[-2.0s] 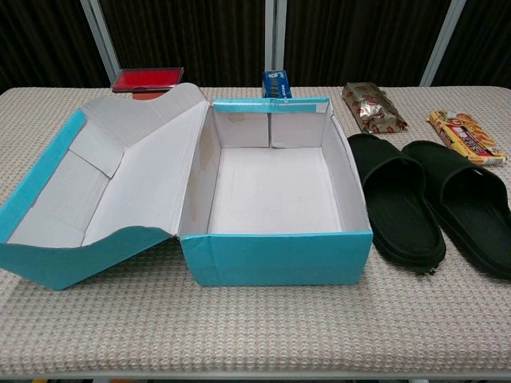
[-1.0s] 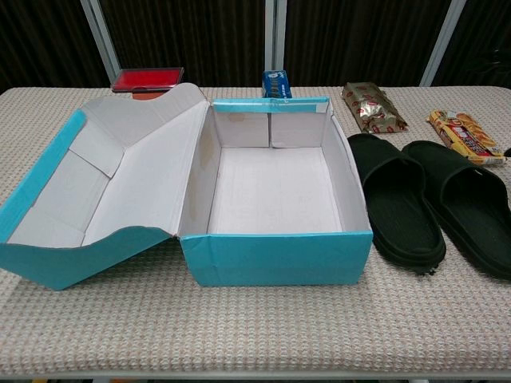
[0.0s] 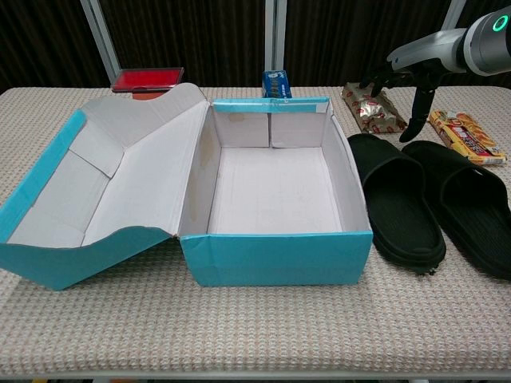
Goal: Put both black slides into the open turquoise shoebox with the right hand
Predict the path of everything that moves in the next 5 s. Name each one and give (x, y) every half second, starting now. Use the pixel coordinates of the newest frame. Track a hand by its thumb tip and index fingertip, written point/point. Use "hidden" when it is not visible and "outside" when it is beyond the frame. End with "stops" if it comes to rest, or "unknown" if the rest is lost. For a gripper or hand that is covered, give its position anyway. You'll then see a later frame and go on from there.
black slide: (397, 201) (397, 201) (397, 201) (397, 201) (397, 202) (398, 200) (394, 169) (412, 125) (414, 90) (391, 43) (308, 69)
five-fingered robot hand: (402, 140)/(361, 86) (409, 161)/(359, 119) (403, 166)/(353, 133) (399, 167)/(352, 137) (398, 167)/(356, 140) (398, 165)/(360, 139) (401, 132)/(364, 104) (431, 86)/(392, 53) (438, 76)/(402, 41) outside (347, 44)/(318, 8)

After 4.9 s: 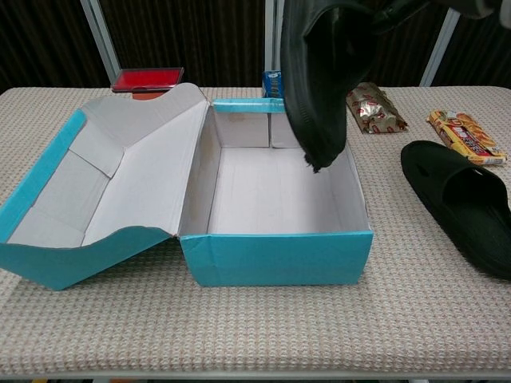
black slide: (324, 60) (243, 108) (218, 127) (212, 151) (216, 162) (228, 172) (219, 182) stops
turquoise shoebox: (196, 191) (196, 191) (196, 191) (195, 191) (195, 190) (197, 187) (188, 201) stops
five-fingered robot hand: (363, 32)/(332, 0) (283, 91)/(259, 42) (259, 108)/(235, 61) (249, 135)/(228, 91) (252, 151)/(232, 109) (260, 159)/(239, 117) (244, 169)/(226, 110) (252, 150)/(230, 76) (350, 61)/(335, 0) (440, 104)/(399, 40) (471, 149)/(414, 92)

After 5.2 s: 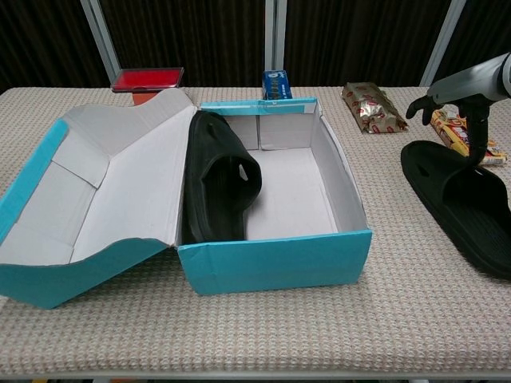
black slide: (466, 207) (466, 207) (466, 207) (466, 206) (459, 203) (446, 192) (441, 114) (390, 56) (311, 117) (303, 149) (304, 168)
five-fingered robot hand: (468, 168)/(407, 117) (471, 179)/(408, 130) (472, 179)/(408, 139) (471, 178)/(415, 147) (462, 172)/(414, 140) (454, 160)/(410, 127) (465, 79)/(422, 37) (423, 6)/(383, 0) (338, 89)/(301, 39) (328, 120)/(293, 77) (330, 144)/(294, 104)

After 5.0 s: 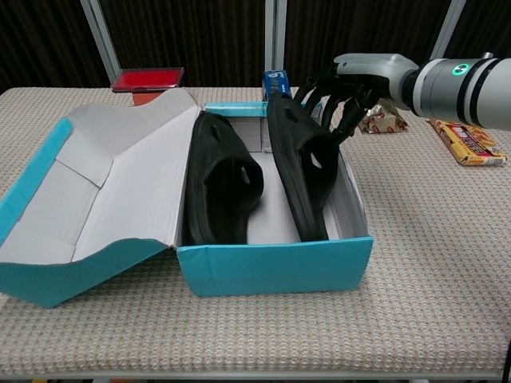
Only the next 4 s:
black slide: (304, 168) (303, 188) (297, 180) (299, 180) (300, 181) (302, 182) (296, 181) stops
five-fingered robot hand: (330, 144)/(294, 104) (327, 160)/(291, 124) (322, 146)/(287, 76) (326, 146)/(282, 71) (302, 144)/(258, 59) (293, 177)/(249, 92) (300, 131)/(250, 27) (470, 75)/(463, 0) outside

